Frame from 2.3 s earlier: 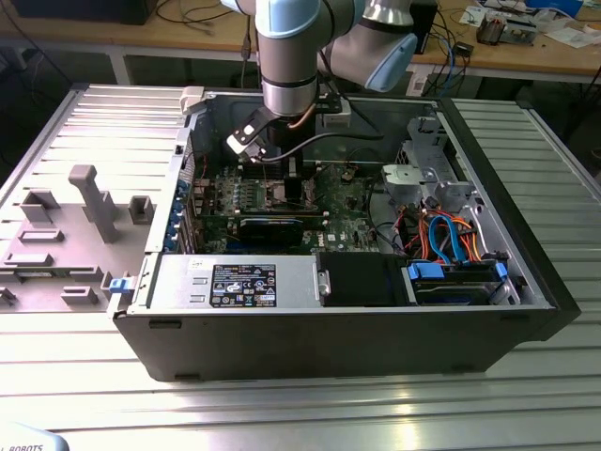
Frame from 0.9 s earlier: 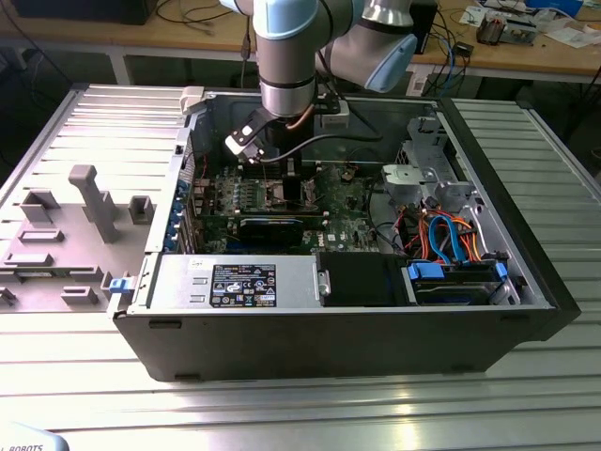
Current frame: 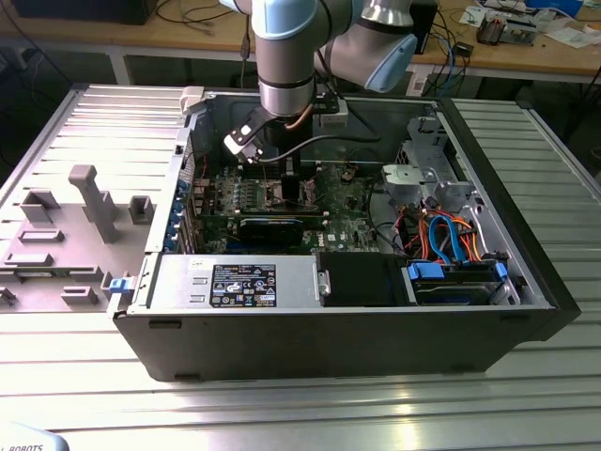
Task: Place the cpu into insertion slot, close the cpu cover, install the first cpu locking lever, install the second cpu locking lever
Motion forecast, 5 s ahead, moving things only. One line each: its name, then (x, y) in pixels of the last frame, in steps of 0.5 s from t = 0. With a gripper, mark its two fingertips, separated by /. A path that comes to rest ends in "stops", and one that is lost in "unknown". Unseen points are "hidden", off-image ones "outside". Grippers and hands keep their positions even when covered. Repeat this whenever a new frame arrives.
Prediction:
gripper: (291, 205)/(290, 183) (291, 205)/(290, 182) (291, 204)/(290, 182) (291, 204)/(290, 182) (291, 203)/(290, 181) (291, 201)/(290, 179) (291, 196)/(290, 176) (291, 191)/(290, 181) (291, 187)/(290, 185) stops

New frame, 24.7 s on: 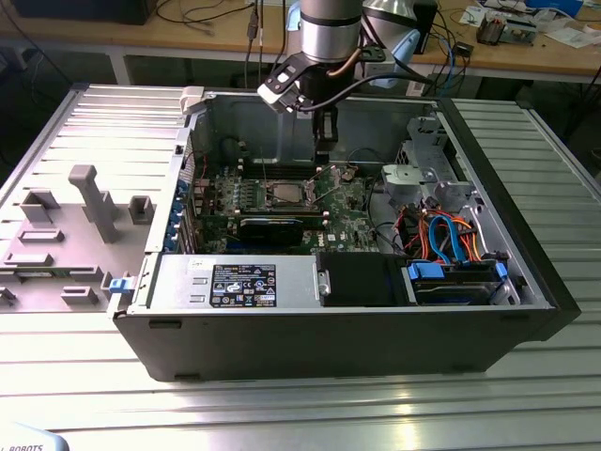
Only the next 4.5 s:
gripper: (321, 162)/(321, 162) (323, 163)/(323, 162) (329, 163)/(329, 162) (329, 163)/(329, 162) (329, 163)/(329, 162) (331, 163)/(331, 162) (335, 166)/(335, 165) (340, 168)/(339, 168) (348, 169)/(348, 169) (352, 172)/(352, 172)

